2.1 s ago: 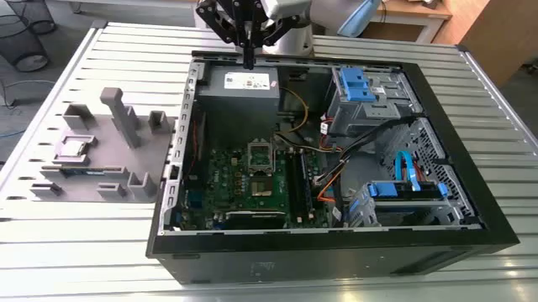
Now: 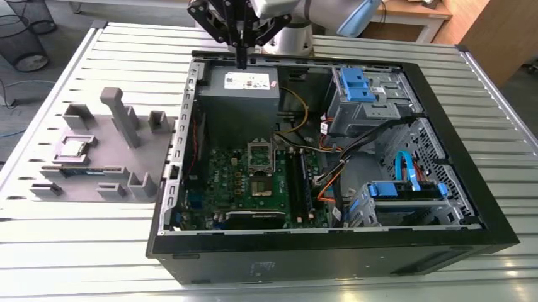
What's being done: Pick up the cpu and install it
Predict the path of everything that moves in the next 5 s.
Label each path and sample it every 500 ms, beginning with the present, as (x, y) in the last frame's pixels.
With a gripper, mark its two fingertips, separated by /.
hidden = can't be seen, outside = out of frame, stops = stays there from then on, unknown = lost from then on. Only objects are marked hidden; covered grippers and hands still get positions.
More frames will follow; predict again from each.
gripper: (243, 68)/(243, 68) (239, 68)/(239, 68) (234, 68)/(234, 68) (228, 68)/(228, 68) (222, 68)/(221, 68) (216, 68)/(216, 68) (211, 68)/(211, 68) (205, 68)/(205, 68) (199, 68)/(199, 68) (194, 68)/(194, 68) (189, 68)/(189, 68)

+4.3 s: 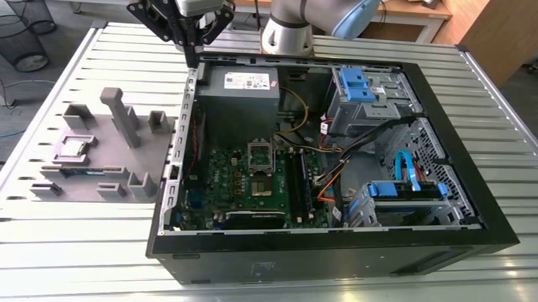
gripper: (196, 68)/(195, 68) (191, 68)/(191, 68) (186, 68)/(186, 68) (180, 68)/(180, 68) (174, 68)/(174, 68) (170, 68)/(169, 68) (166, 69)/(166, 69) (164, 69)/(164, 69) (162, 69)/(162, 69) (161, 69)/(160, 69) (158, 69)/(157, 69)

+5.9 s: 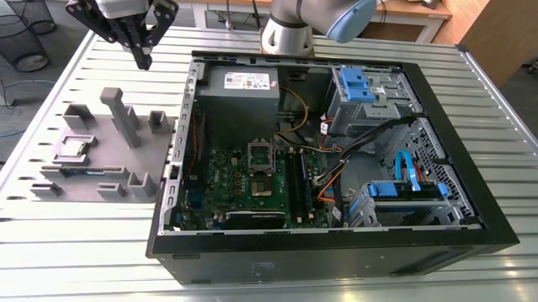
gripper: (149, 70)/(149, 70) (143, 71)/(142, 71) (136, 72)/(136, 72) (129, 72)/(129, 72) (123, 73)/(122, 73) (117, 74)/(116, 74) (111, 74)/(111, 74) (105, 75)/(105, 75) (100, 75)/(99, 75) (94, 76)/(94, 76) (89, 76)/(89, 76)

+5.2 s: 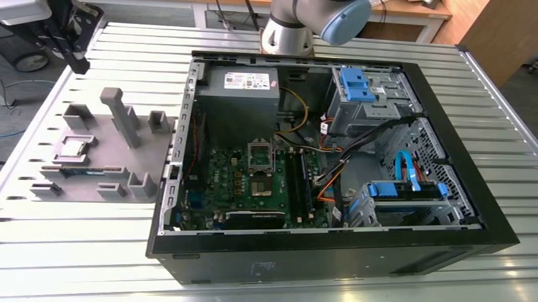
gripper: (88, 76)/(87, 76) (84, 77)/(83, 77) (80, 77)/(80, 77) (77, 77)/(77, 77) (75, 78)/(75, 78) (76, 80)/(76, 80) (76, 80)/(76, 80) (75, 81)/(75, 81) (72, 83)/(72, 83) (69, 85)/(68, 85) (67, 88)/(66, 88)

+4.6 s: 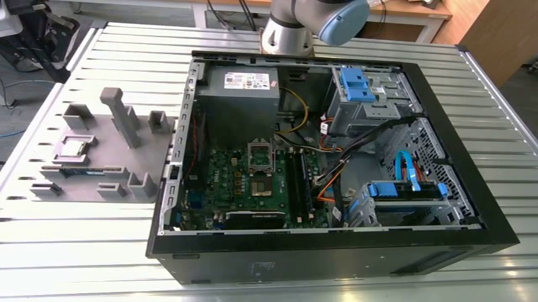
gripper: (68, 86)/(68, 86) (66, 88)/(66, 88) (65, 90)/(64, 90) (64, 93)/(63, 93) (63, 95)/(63, 95) (63, 96)/(63, 96) (63, 98)/(63, 98) stops

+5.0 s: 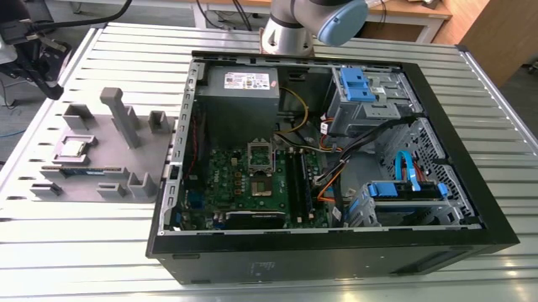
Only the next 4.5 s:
gripper: (63, 102)/(63, 102) (63, 103)/(62, 103) (62, 104)/(62, 104) (61, 104)/(61, 104) (61, 104)/(60, 104) (61, 105)/(60, 105) (61, 107)/(61, 107) (61, 110)/(61, 110) (60, 114)/(60, 114) (61, 118)/(61, 118)

